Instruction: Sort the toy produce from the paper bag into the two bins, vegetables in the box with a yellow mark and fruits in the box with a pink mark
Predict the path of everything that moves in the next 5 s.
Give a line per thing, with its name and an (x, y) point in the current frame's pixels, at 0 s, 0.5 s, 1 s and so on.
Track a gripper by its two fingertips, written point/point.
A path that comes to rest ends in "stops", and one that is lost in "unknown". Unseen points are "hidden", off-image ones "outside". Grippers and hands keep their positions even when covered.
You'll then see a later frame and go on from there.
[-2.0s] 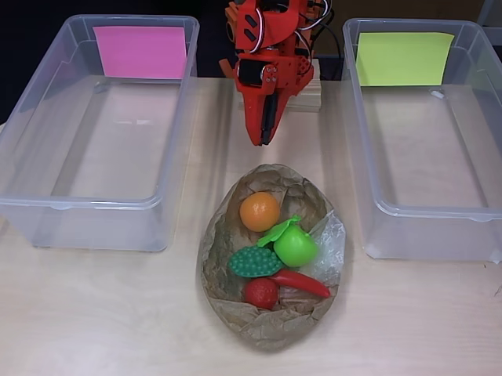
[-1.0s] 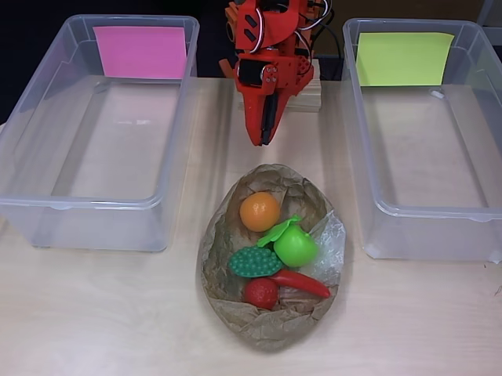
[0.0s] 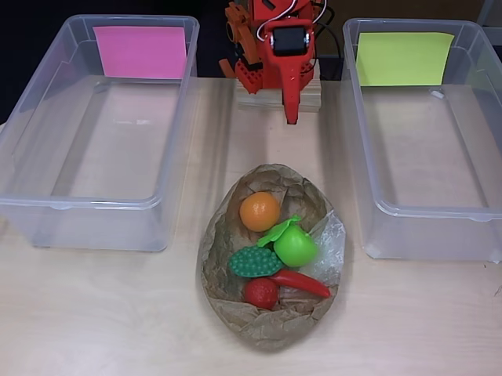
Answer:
green toy lettuce leaf: (278, 231) (278, 231) (278, 231) (278, 230) (275, 226) (275, 217) (299, 174) (359, 100) (412, 78) (409, 98) (383, 115)
toy orange: (260, 211) (260, 211) (260, 211) (259, 210) (257, 207) (254, 204) (260, 216) (264, 224) stops
gripper: (290, 124)/(290, 124) (289, 124)/(289, 124) (280, 191)/(282, 210) (284, 208)/(285, 240) (282, 217)/(283, 238) (278, 215)/(278, 215) (301, 174)/(301, 174) (365, 83)/(365, 83) (430, 63)/(430, 63) (425, 87)/(417, 92) (447, 76)/(437, 88)

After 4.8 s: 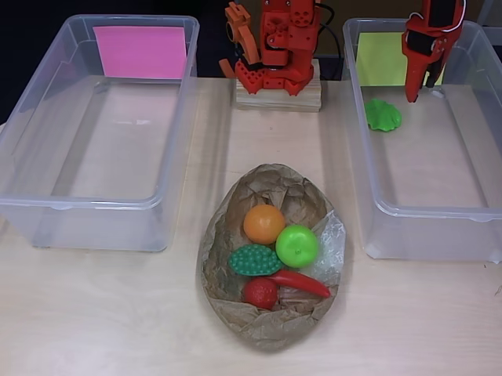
toy orange: (264, 224) (264, 224) (264, 224) (264, 224) (262, 224) (256, 224) (262, 223) (268, 201) (211, 123) (151, 81) (135, 87)
gripper: (429, 86)/(417, 97) (450, 85)/(449, 97) (370, 143)/(361, 150) (286, 186)/(248, 193) (282, 204)/(238, 214) (281, 214)/(240, 230) (281, 219)/(242, 238) (282, 210)/(255, 222) (256, 133)/(224, 136) (135, 79)/(111, 65) (149, 106)/(128, 86)

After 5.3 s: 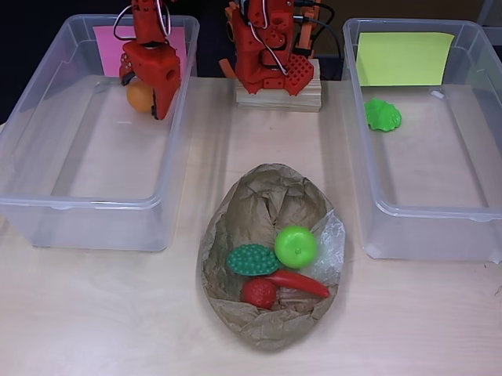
toy orange: (143, 96) (144, 95) (145, 94) (144, 93) (141, 92) (139, 92) (140, 92) (141, 91) (139, 86) (138, 81) (129, 78)
green toy apple: (296, 247) (296, 247) (296, 247) (296, 247) (296, 247) (296, 240) (286, 206) (260, 174) (211, 145) (162, 116) (133, 101)
gripper: (159, 114)/(131, 90) (132, 92)/(95, 73) (192, 106)/(150, 99) (289, 181)/(262, 198) (307, 223)/(288, 262) (307, 231)/(293, 263) (311, 215)/(300, 239) (227, 143)/(195, 147) (145, 88)/(119, 74) (156, 109)/(131, 89) (146, 111)/(107, 94)

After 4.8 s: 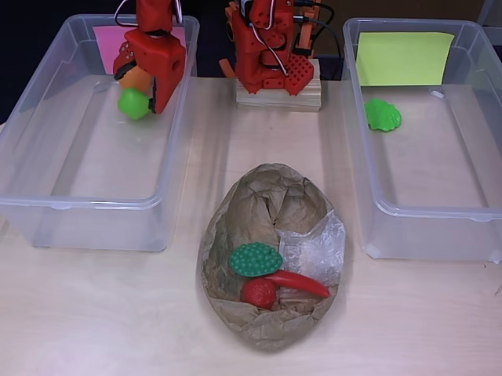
toy orange: (135, 78) (120, 78) (103, 79) (100, 83) stops
green toy apple: (134, 103) (131, 98) (130, 91) (129, 89) (131, 85) (135, 81) stops
bumpy dark green toy gourd: (255, 259) (255, 259) (255, 259) (255, 260) (256, 260) (255, 260) (254, 260) (253, 261) (281, 224) (329, 161) (365, 117)
red toy chili pepper: (292, 280) (292, 280) (292, 280) (292, 280) (292, 280) (291, 280) (290, 279) (289, 278) (285, 278) (279, 279) (279, 279)
gripper: (158, 112)/(124, 88) (163, 114)/(117, 107) (269, 206)/(234, 227) (283, 234)/(228, 269) (289, 248)/(245, 287) (276, 245)/(236, 285) (261, 245)/(219, 285) (257, 248)/(229, 274) (271, 230)/(241, 253) (329, 153)/(302, 171) (374, 80)/(345, 91)

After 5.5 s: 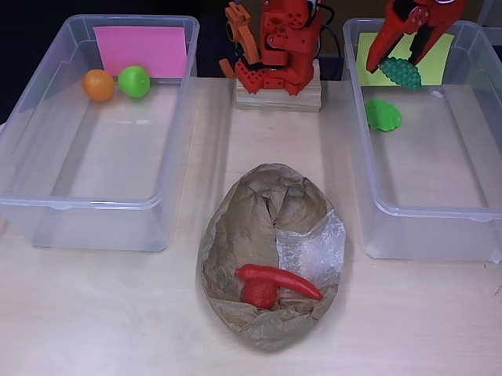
bumpy dark green toy gourd: (400, 73) (428, 105) (425, 116) (423, 127) (420, 139) stops
red toy strawberry: (260, 293) (260, 293) (260, 293) (260, 293) (260, 293) (260, 293) (260, 293) (259, 293) (259, 294) (262, 295) (270, 279)
gripper: (404, 71)/(376, 74) (434, 100)/(407, 102) (451, 104)/(412, 109) (466, 84)/(440, 90) (417, 122)/(387, 135) (294, 202)/(238, 217) (294, 259)/(242, 261) (293, 280)/(238, 284) (284, 284)/(246, 290) (285, 286)/(250, 295) (289, 284)/(267, 292)

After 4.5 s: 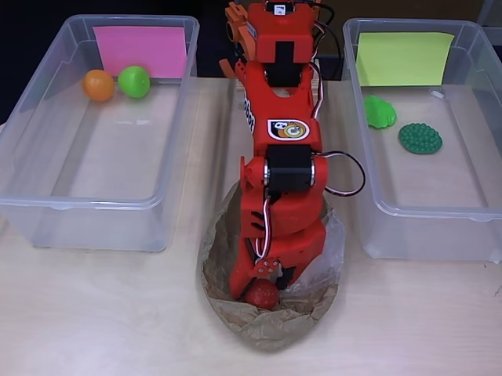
red toy strawberry: (262, 295) (270, 279) (279, 236) (227, 132) (152, 76) (133, 102) (155, 114) (156, 112) (158, 115) (159, 122) (159, 121)
red toy chili pepper: hidden hidden (278, 243) (278, 243) (278, 243) (278, 243) (278, 243) (278, 243) (278, 243) (279, 243) (291, 243)
gripper: (285, 286)/(250, 295) (289, 284)/(267, 292) (299, 229)/(277, 239) (243, 127)/(218, 127) (161, 72)/(139, 61) (155, 108)/(127, 94) (163, 116)/(123, 101) (171, 102)/(118, 86) (282, 204)/(235, 221) (288, 228)/(249, 246) (288, 230)/(280, 233)

